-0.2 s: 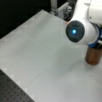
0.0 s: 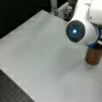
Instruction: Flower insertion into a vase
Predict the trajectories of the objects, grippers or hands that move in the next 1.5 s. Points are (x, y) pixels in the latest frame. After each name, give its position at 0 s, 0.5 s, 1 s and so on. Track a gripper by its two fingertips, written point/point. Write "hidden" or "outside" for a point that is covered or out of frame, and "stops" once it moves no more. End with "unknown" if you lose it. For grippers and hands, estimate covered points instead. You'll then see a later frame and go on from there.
gripper: (97, 35)/(99, 36) (89, 35)/(100, 40) (80, 34)/(94, 41) (72, 32)/(85, 40)

